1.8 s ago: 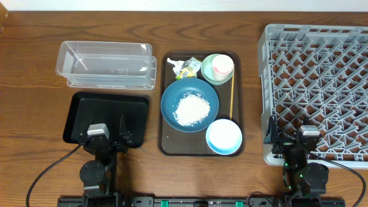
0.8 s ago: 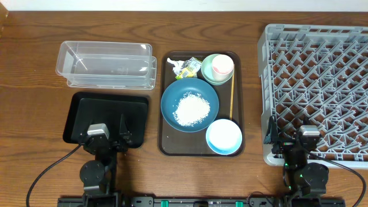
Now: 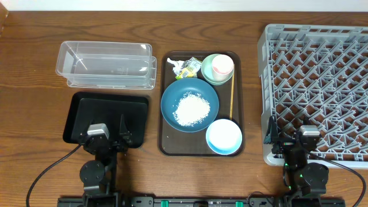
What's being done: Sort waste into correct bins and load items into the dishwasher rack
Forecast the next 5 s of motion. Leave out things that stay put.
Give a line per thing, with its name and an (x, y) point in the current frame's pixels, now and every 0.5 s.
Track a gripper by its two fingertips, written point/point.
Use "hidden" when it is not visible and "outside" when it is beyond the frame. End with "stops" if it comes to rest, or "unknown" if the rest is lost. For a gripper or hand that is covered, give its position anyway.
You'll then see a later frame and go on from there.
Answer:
left gripper: (95, 117)/(122, 114) (95, 117)/(122, 114) (95, 117)/(122, 114) (95, 117)/(122, 114) (102, 117)/(126, 116) (120, 116)/(136, 121) (137, 116)/(145, 125) (157, 114)/(169, 123) (176, 112)/(192, 120) (195, 109)/(216, 118) (211, 99)/(231, 107)

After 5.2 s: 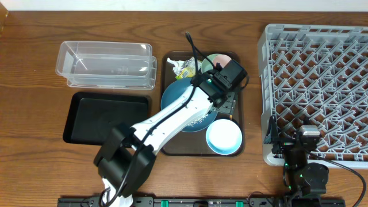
dark blue plate: (190, 105) (190, 105) (190, 105) (190, 105) (189, 105) (189, 105) (188, 104) (185, 102) (172, 102) (156, 103) (148, 101)
pile of white rice: (191, 109) (191, 109) (191, 109) (191, 109) (191, 109) (191, 109) (189, 108) (184, 106) (169, 109) (150, 113) (138, 111)
left gripper: (212, 98)/(231, 108) (210, 99)/(228, 108) (211, 101)/(226, 108) (212, 102)/(224, 108) (214, 104)/(220, 107) (214, 104)/(219, 107) (214, 103)/(219, 106) (212, 101)/(217, 104) (197, 97)/(203, 99) (177, 92)/(182, 94) (165, 87)/(169, 89)

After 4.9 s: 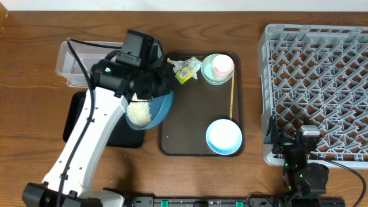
dark blue plate: (149, 101) (141, 103) (130, 106) (117, 105) (105, 105) (97, 106) (106, 111) (117, 111) (144, 102) (178, 103) (183, 103)
pile of white rice: (139, 110) (132, 114) (120, 117) (117, 119) (114, 120) stops
left gripper: (167, 87)/(172, 90) (155, 85)/(159, 87) (133, 85)/(137, 87) (115, 87)/(118, 88) (97, 88)/(100, 90) (84, 90)/(87, 93) (94, 96)/(97, 98) (108, 98)/(111, 101) (147, 98)/(150, 101) (195, 105)/(199, 108) (204, 107)/(210, 111)

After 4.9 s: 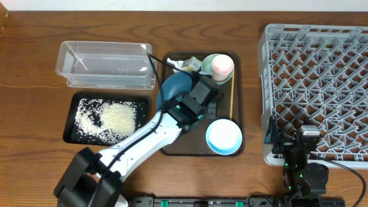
dark blue plate: (181, 102) (189, 106) stops
light blue bowl: (224, 137) (227, 139) (229, 139) (229, 139) (229, 139) (229, 139) (229, 139) (229, 139) (229, 138) (231, 138) (262, 103)
left gripper: (203, 105)/(208, 109) (210, 113)/(219, 119) (202, 108)/(217, 117) (99, 104)/(111, 114) (85, 106)/(98, 116) (76, 107)/(90, 118) stops
right gripper: (271, 116)/(306, 117) (271, 116)/(306, 117) (271, 116)/(306, 117) (271, 116)/(306, 117) (255, 127)/(275, 124) (242, 142)/(246, 133) (227, 156)/(225, 141) (208, 155)/(221, 142) (212, 149)/(219, 144) (214, 147)/(219, 144) (247, 110)/(249, 106)

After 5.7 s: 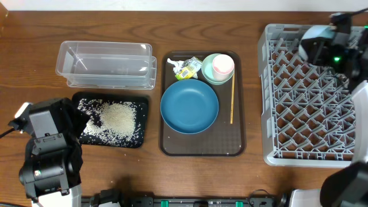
light blue bowl: (316, 41) (304, 38) (311, 44) (316, 50) (316, 60) (317, 66) stops
right gripper: (303, 45)/(301, 41) (297, 41)/(296, 37) (306, 45)/(307, 42) (320, 46)/(322, 42) (342, 54)/(338, 40) (337, 60)/(336, 45) (306, 64)/(311, 48) (310, 65)/(315, 52) (313, 69)/(320, 55) (309, 67)/(314, 54) (293, 58)/(292, 45)

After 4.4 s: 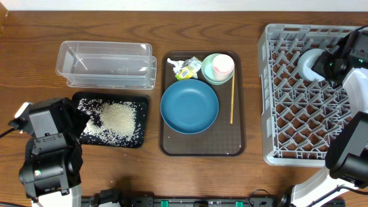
dark blue plate: (189, 106) (189, 106) (189, 106) (189, 106) (189, 106) (189, 106) (189, 107) (190, 107) (200, 100) (268, 85) (313, 75)
right gripper: (313, 69)/(320, 56) (297, 60)/(298, 48) (282, 52)/(276, 39) (244, 68)/(235, 55) (173, 125)/(166, 111) (166, 135)/(175, 120) (167, 132)/(174, 122) (168, 130)/(173, 124) (177, 121)/(181, 116) (255, 92)/(256, 87) (306, 72)/(306, 68)

